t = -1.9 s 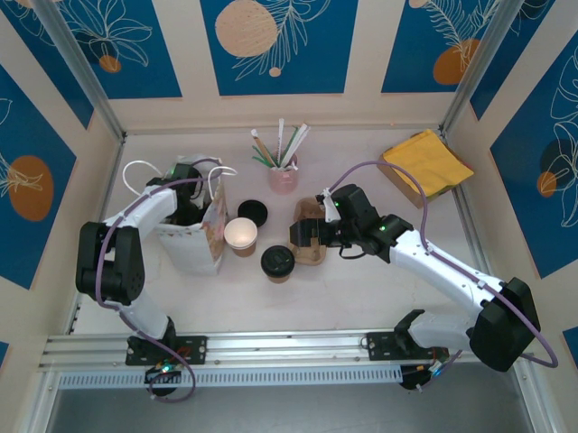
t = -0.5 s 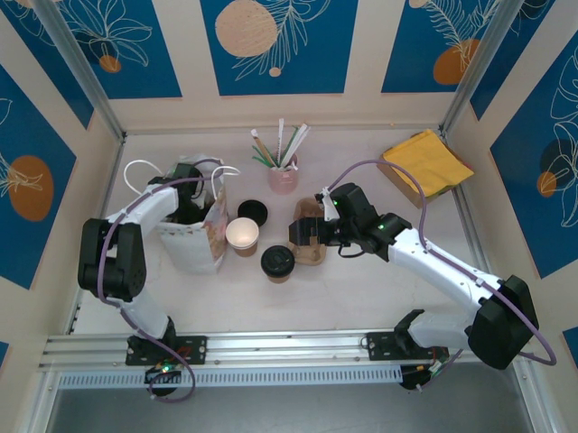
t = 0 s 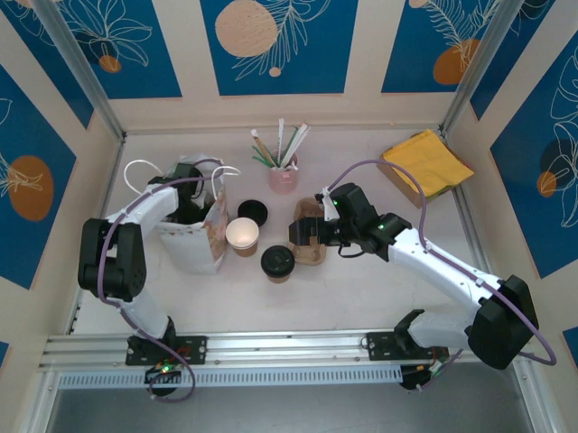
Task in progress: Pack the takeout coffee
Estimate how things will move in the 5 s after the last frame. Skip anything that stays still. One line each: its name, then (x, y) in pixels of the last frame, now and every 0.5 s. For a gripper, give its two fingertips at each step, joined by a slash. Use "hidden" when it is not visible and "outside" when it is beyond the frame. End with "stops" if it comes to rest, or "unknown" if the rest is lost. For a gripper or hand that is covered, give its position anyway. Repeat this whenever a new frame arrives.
robot's left gripper: (210, 234)/(210, 234) (208, 234)/(208, 234) (205, 235)/(206, 235) (198, 234)/(203, 233) (195, 228)/(201, 226) (192, 223)/(198, 221) (188, 218)/(194, 217) (182, 206)/(189, 204) (176, 195)/(184, 193) (169, 190)/(177, 187) (169, 189)/(177, 187)
robot's right gripper: (292, 234)/(319, 233) (292, 234)/(319, 233) (292, 234)/(319, 233) (292, 234)/(319, 233) (292, 233)/(319, 232) (291, 232)/(318, 231) (291, 231)/(318, 230) (290, 223)/(317, 222) (289, 216)/(317, 214) (291, 216)/(318, 213) (288, 208)/(316, 207)

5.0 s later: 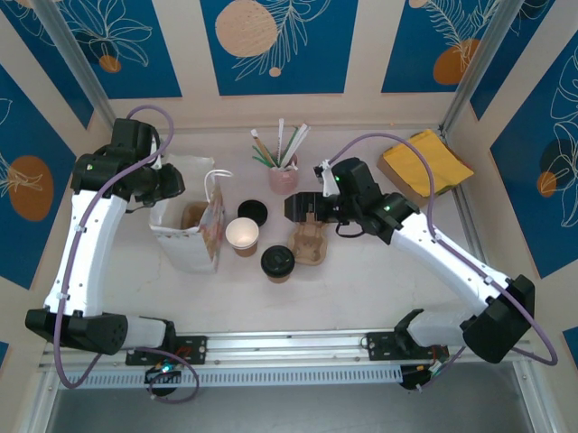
white paper bag: (188, 217) (188, 217) (188, 217) (188, 217) (188, 217) (188, 217) (188, 217) (194, 220) (201, 223) (208, 226) (211, 227)
open paper cup: (243, 237) (243, 237) (243, 237) (243, 237) (243, 237) (243, 237) (243, 237) (246, 238) (250, 238) (253, 238) (256, 238)
brown cardboard cup carrier: (197, 227) (197, 227) (197, 227) (197, 227) (197, 227) (197, 227) (197, 227) (201, 230) (206, 233) (211, 236) (212, 237)
robot's left gripper: (169, 189)/(177, 187) (174, 190)/(182, 187) (170, 185)/(179, 183) (168, 185)/(178, 182) (191, 180)/(205, 179) (192, 193)/(212, 194) (201, 208)/(207, 208) (211, 203)/(211, 203) (217, 210)/(217, 210) (232, 217)/(232, 217) (235, 219)/(235, 219)

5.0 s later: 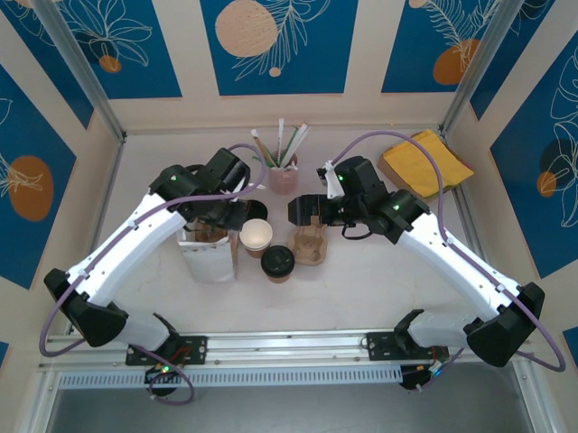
robot's left gripper: (236, 219)/(236, 219) (220, 218)/(230, 222) (206, 211)/(232, 217) (210, 199)/(234, 202) (265, 220)/(287, 227) (268, 246)/(291, 249) (269, 258)/(292, 260) (264, 259)/(291, 260) stops
robot's right gripper: (292, 212)/(321, 211) (291, 213)/(321, 211) (290, 214)/(320, 212) (294, 217)/(324, 215) (314, 233)/(344, 232) (330, 248)/(360, 248) (333, 252)/(363, 251) (335, 251)/(365, 251) stops

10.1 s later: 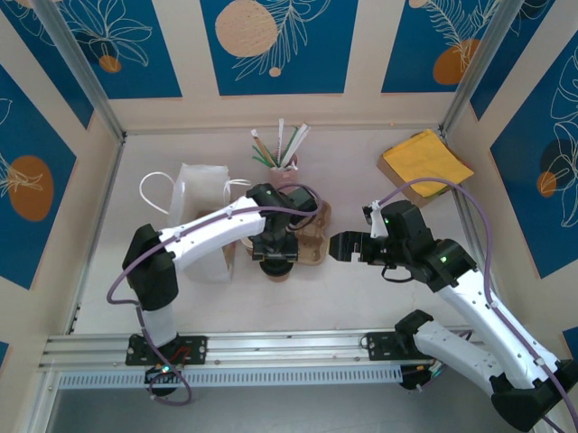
coffee cup with black lid: (276, 263) (274, 248) (266, 233) (242, 218) (211, 206) (196, 207) (198, 219) (201, 227) (203, 231) stops
robot's left gripper: (265, 258)/(286, 259) (265, 242)/(286, 244) (252, 227)/(274, 230) (225, 210)/(248, 213) (187, 208)/(210, 207) (174, 204)/(198, 203) (183, 216)/(206, 216) (189, 224)/(211, 223) (191, 231)/(212, 230) (194, 236)/(215, 236) (195, 241)/(215, 241)
robot's right gripper: (332, 245)/(361, 247) (330, 242)/(359, 244) (326, 237)/(354, 239) (315, 234)/(344, 234) (288, 244)/(316, 236) (275, 252)/(302, 241) (278, 247)/(306, 236) (287, 237)/(314, 229) (291, 233)/(317, 225) stops

